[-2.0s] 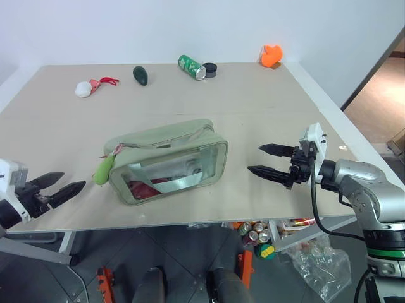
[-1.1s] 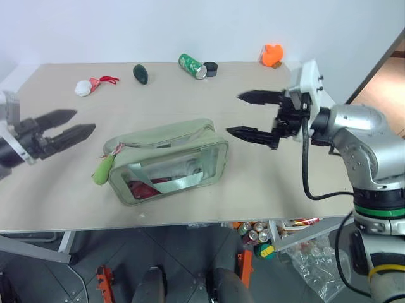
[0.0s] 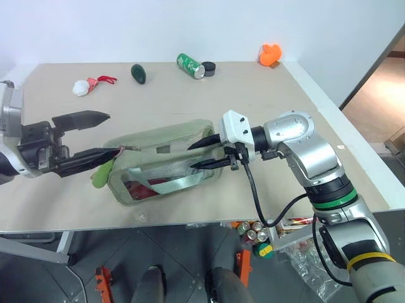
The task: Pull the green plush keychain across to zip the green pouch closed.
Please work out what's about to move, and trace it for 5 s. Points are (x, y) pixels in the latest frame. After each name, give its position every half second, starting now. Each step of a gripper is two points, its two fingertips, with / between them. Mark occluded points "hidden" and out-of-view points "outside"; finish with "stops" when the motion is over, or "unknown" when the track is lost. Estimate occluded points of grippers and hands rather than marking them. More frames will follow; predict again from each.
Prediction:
green pouch with clear window: (165, 162) (166, 164) (176, 141) (186, 117) (182, 133) (181, 141) (175, 141) stops
green plush keychain: (104, 172) (106, 174) (120, 136) (134, 98) (127, 121) (125, 134) (121, 133) (118, 136) (117, 134) (118, 134) (120, 135)
left gripper: (111, 117)/(121, 150) (101, 116)/(114, 146) (100, 114)/(113, 143) (99, 111)/(113, 139) (102, 113)/(115, 141) (104, 116)/(116, 143) (132, 140)/(140, 170) (100, 123)/(114, 150) (94, 136)/(110, 155) (104, 135)/(121, 152) (118, 143)/(125, 148)
right gripper: (187, 149)/(190, 166) (194, 155)/(192, 162) (203, 132)/(199, 140) (213, 109)/(206, 117) (210, 108)/(204, 124) (209, 100)/(204, 126) (242, 116)/(234, 138) (232, 124)/(224, 145) (225, 129)/(220, 136) stops

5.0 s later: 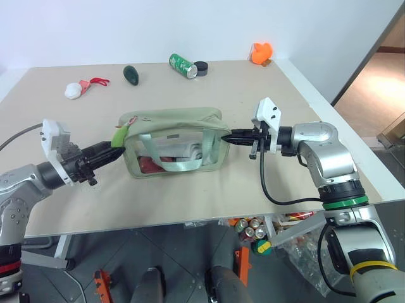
green plush keychain: (120, 135) (115, 116) (133, 116) (151, 115) (155, 115) (154, 115) (155, 117) (158, 118) (161, 121) (161, 121) (161, 117)
left gripper: (118, 143)/(125, 148) (111, 120)/(118, 124) (111, 114)/(123, 125) (111, 107)/(128, 125) (109, 130)/(126, 146) (127, 137)/(138, 145) (130, 139)/(137, 141) (134, 140)/(140, 141) (137, 142)/(143, 144) stops
right gripper: (225, 131)/(221, 138) (225, 131)/(221, 138) (225, 132)/(221, 138) (225, 132)/(220, 138) (224, 132)/(219, 138) (224, 133)/(219, 139) (227, 124)/(221, 134) (235, 100)/(223, 122) (166, 105)/(159, 134) (167, 105)/(161, 134) (165, 116)/(163, 128)

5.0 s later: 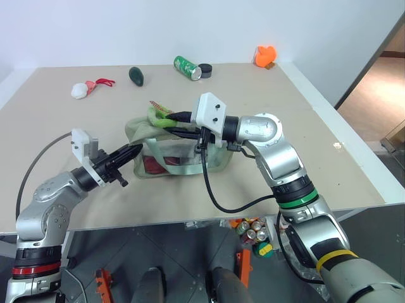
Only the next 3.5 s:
green pouch with clear window: (180, 143) (180, 143) (184, 143) (184, 148) (185, 151) (187, 150) (186, 149) (184, 146)
green plush keychain: (161, 117) (164, 116) (243, 104) (238, 151) (237, 160) (243, 156) (241, 156) (239, 156)
left gripper: (137, 143)/(144, 145) (137, 143)/(144, 145) (140, 143)/(146, 145) (140, 144)/(147, 146) (142, 146)/(149, 148) (144, 145)/(150, 147) (140, 145)/(151, 149) (134, 145)/(151, 153)
right gripper: (165, 116)/(163, 128) (171, 117)/(169, 124) (246, 102)/(247, 107) (238, 148)/(238, 153) (237, 159)/(237, 164) (243, 157)/(243, 163) (253, 146)/(250, 156) (270, 129)/(264, 140)

